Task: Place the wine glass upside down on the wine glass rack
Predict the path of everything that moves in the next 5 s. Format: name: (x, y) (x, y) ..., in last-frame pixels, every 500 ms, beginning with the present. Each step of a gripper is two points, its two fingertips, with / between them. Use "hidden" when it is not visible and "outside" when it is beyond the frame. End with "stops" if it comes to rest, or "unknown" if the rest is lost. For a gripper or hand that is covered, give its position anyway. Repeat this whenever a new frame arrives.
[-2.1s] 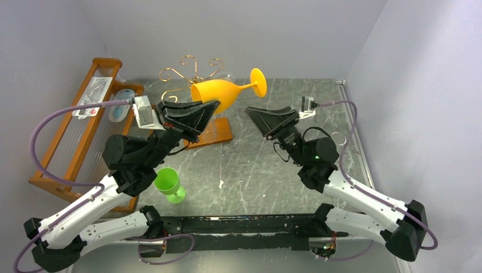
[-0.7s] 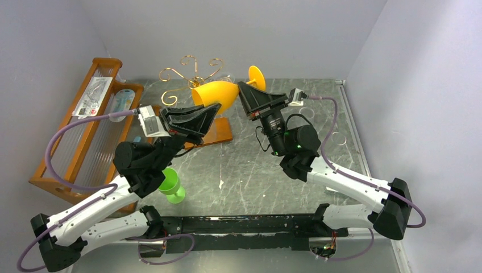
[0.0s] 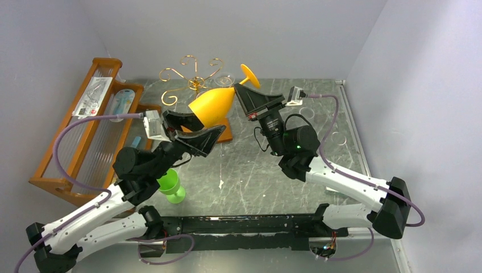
orange wine glass: (218, 101) (229, 107) (233, 122) (237, 127) (241, 133) (236, 132) (217, 129) (191, 123) (184, 113) (183, 105) (170, 104)
robot's left gripper: (214, 111)/(223, 124) (185, 112)/(199, 124) (208, 101)/(222, 109) (232, 114)/(243, 117) (235, 115)/(236, 113) (234, 118)/(234, 118) (212, 121)/(212, 121) (185, 110)/(185, 110) (183, 97)/(183, 97) (180, 86)/(180, 86) (166, 85)/(166, 85)
robot's right gripper: (236, 84)/(236, 84) (248, 89)/(248, 89) (240, 108)/(241, 107) (239, 119)/(240, 119) (239, 125)/(240, 124) (236, 127)/(237, 125) (236, 141)/(246, 124) (240, 138)/(252, 123) stops

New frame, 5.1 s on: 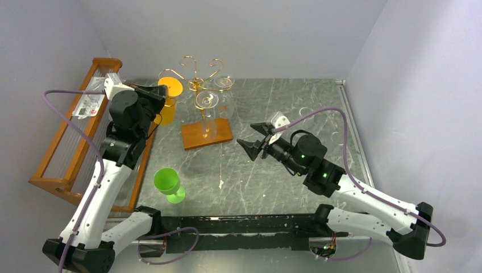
orange wine glass: (166, 104) (164, 109) (169, 112) (174, 115) (179, 114) (175, 116) stops
green wine glass: (169, 185) (169, 185) (169, 185) (169, 185) (169, 185) (169, 185) (169, 185) (171, 186) (181, 184) (207, 160) (217, 145)
robot's left gripper: (163, 86)/(163, 86) (160, 92)/(160, 92) (168, 97)/(168, 97) (168, 102)/(171, 99) (156, 119)/(169, 108) (136, 125)/(156, 116) (120, 125)/(142, 115) (119, 129)/(142, 119) (126, 131)/(148, 119) (149, 143)/(166, 131) (163, 149)/(179, 140)
robot's right gripper: (237, 139)/(250, 124) (236, 140)/(248, 126) (235, 140)/(248, 126) (235, 141)/(247, 127) (230, 146)/(241, 133) (208, 164)/(218, 154) (173, 175)/(189, 168) (175, 178)/(184, 175) (194, 175)/(194, 175) (227, 151)/(228, 151) (239, 141)/(239, 141)

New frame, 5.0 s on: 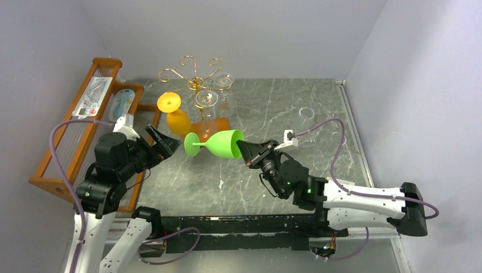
green wine glass: (218, 144) (199, 148) (189, 154) (184, 156) (182, 155) (175, 152) (171, 147) (172, 145) (174, 146) (179, 139) (206, 123)
robot's left gripper: (162, 151)/(179, 141) (162, 161)/(166, 144) (170, 152)/(169, 139) (173, 148)/(172, 141) (172, 140)/(171, 139) (165, 131)/(165, 130) (171, 130)/(172, 131) (174, 131)/(176, 132) (177, 134)/(178, 135) (173, 131)/(181, 140) (163, 134)/(179, 151)
robot's right gripper: (239, 140)/(239, 141) (219, 140)/(219, 140) (208, 143)/(208, 143) (200, 146)/(201, 146) (199, 151)/(203, 146) (209, 160)/(217, 145) (192, 144)/(202, 136) (184, 131)/(189, 134) (178, 130)/(180, 131) (182, 129)/(182, 130) (211, 116)/(211, 117)

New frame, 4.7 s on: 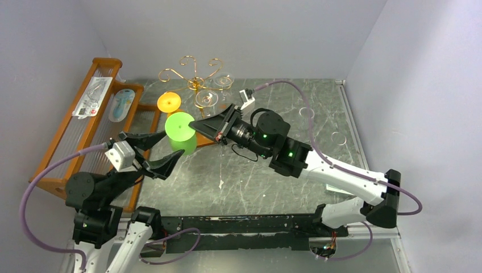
green wine glass: (182, 133) (224, 115) (241, 94) (229, 77) (216, 60) (208, 57) (210, 67) (217, 72) (221, 71) stops
robot's left gripper: (167, 130)/(182, 147) (163, 130)/(179, 146) (151, 111)/(172, 119) (158, 114)/(177, 118) (155, 114)/(176, 119) (155, 116)/(176, 120) (152, 117)/(172, 119) (149, 116)/(170, 118) stops
robot's right gripper: (190, 123)/(191, 123) (231, 110)/(231, 110) (258, 80)/(258, 80) (247, 39)/(247, 39) (214, 41)/(215, 41) (206, 50)/(206, 50) (206, 60)/(207, 60) (214, 62)/(214, 62) (222, 60)/(223, 60) (226, 58)/(226, 58) (222, 57)/(222, 57)

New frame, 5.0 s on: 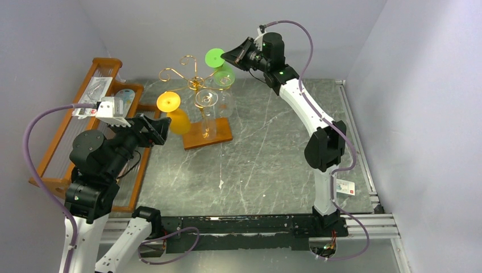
clear wine glass: (304, 123) (304, 123) (304, 123) (304, 123) (304, 123) (304, 123) (303, 122) (291, 107) (292, 93) (290, 93) (288, 95)
robot's left gripper: (147, 117)/(169, 117) (146, 117)/(168, 117) (146, 118)/(168, 118) (153, 118)/(175, 120) (160, 116)/(182, 119) (162, 115)/(183, 120) (166, 113)/(186, 119) (196, 105)/(201, 117) (216, 95)/(217, 93) (255, 99)/(261, 90) (267, 90)/(271, 82)
robot's right gripper: (222, 57)/(222, 57) (220, 58)/(225, 62) (225, 57)/(235, 63) (271, 71)/(287, 75) (293, 103)/(307, 109) (295, 110)/(301, 113) (295, 112)/(297, 112) (294, 100)/(295, 100) (300, 96)/(301, 96) (303, 100)/(304, 100) (302, 104)/(302, 103)

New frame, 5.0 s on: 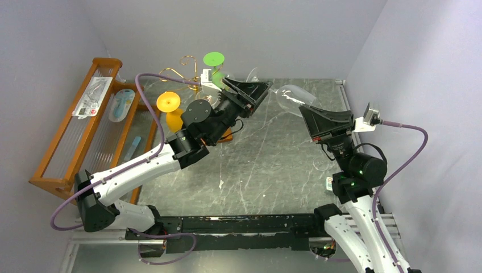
clear wine glass: (288, 95) (285, 95) (272, 102) (261, 109) (263, 117) (265, 122) (265, 123) (267, 124) (268, 126) (259, 115) (231, 78)
robot's left gripper: (267, 91)/(271, 83) (269, 83)/(271, 81) (260, 81)/(260, 81) (264, 99)/(265, 100) (267, 112)/(267, 113) (268, 120)/(269, 121) (256, 113)/(268, 137) (249, 125)/(261, 138) (264, 127)/(269, 130) (264, 126)/(264, 126) (262, 106)/(262, 106)
robot's right gripper: (302, 104)/(302, 103) (299, 106)/(299, 104) (294, 118)/(299, 108) (280, 114)/(285, 101) (276, 107)/(278, 102) (262, 110)/(263, 110) (262, 113)/(262, 113) (268, 107)/(268, 107) (266, 115)/(266, 114) (265, 115)/(265, 115) (286, 109)/(295, 100)

